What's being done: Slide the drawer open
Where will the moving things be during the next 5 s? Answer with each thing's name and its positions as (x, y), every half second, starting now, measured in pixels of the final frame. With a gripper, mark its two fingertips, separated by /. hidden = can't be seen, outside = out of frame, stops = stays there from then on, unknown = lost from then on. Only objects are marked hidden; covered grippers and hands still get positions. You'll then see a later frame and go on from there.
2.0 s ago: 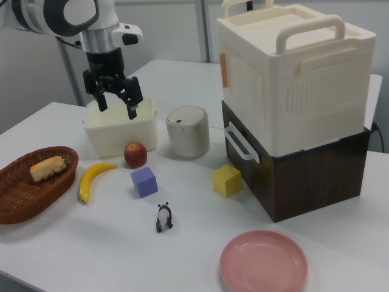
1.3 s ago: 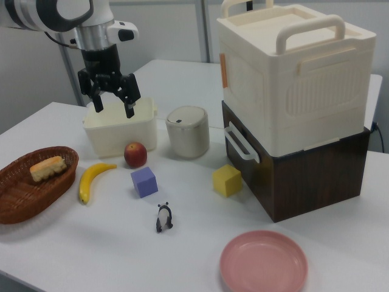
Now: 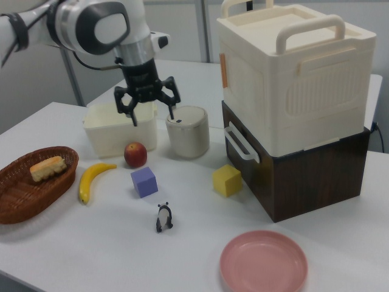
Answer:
gripper: (172, 118)/(138, 125) (204, 125)/(173, 136) (217, 132)/(187, 144) (229, 135)/(199, 146) (237, 136)/(208, 147) (239, 139)/(210, 150) (239, 142)/(210, 153) (239, 142)/(211, 153) (239, 142)/(210, 153) (239, 143)/(210, 154) (237, 145)/(214, 154)

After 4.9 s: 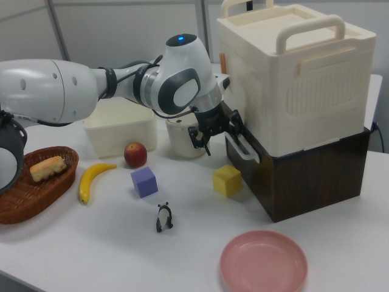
wooden drawer with white handle: (272, 139) (270, 139) (268, 140) (266, 141) (265, 141) (264, 141) (262, 142) (262, 142) (258, 143) (251, 145) (246, 146)
gripper: (238, 144)/(212, 154) (235, 147)/(218, 153) (234, 148)/(220, 153) (233, 148)/(221, 153) (231, 146)/(220, 151) (228, 145)/(219, 148) (226, 145)/(221, 147) (225, 146)/(221, 147) (223, 146)/(219, 148) (215, 147)/(211, 149) (210, 148)/(206, 149)

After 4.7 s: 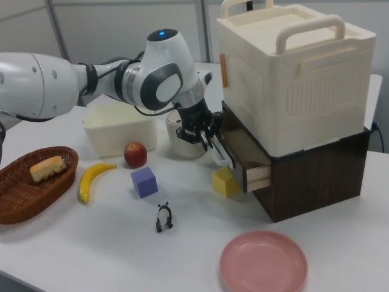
wooden drawer with white handle: (249, 145) (245, 146) (241, 147) (238, 147) (235, 148) (233, 150) stops
gripper: (212, 148)/(208, 149) (208, 148)/(205, 150) (203, 149)/(199, 151) (202, 150)/(198, 152) (198, 151)/(194, 152) (196, 153)/(192, 154) (195, 153)/(192, 155) (193, 147)/(176, 154) (193, 142)/(174, 149) (176, 122)/(145, 128) (136, 122)/(111, 119)

